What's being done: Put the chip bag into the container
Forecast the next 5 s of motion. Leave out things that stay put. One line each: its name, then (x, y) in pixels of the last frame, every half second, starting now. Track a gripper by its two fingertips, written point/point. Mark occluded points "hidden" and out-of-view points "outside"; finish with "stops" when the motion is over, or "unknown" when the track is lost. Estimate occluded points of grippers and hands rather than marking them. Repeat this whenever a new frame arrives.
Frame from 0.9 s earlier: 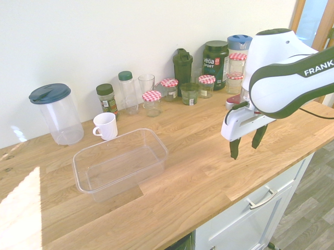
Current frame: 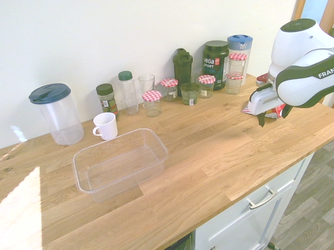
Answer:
red and white chip bag: (268, 106) (268, 106) (268, 106) (268, 106) (267, 107) (262, 104) (225, 103) (178, 108) hidden hidden hidden
robot gripper: (262, 127)/(283, 118) (269, 115)/(290, 106) (264, 116)/(282, 109) (267, 117)/(279, 112) (270, 117)/(277, 113) (266, 110)/(270, 107) (230, 102)/(233, 99) (179, 103)/(184, 100) (134, 138)/(140, 135) (121, 160)/(127, 156) (114, 163)/(130, 154)

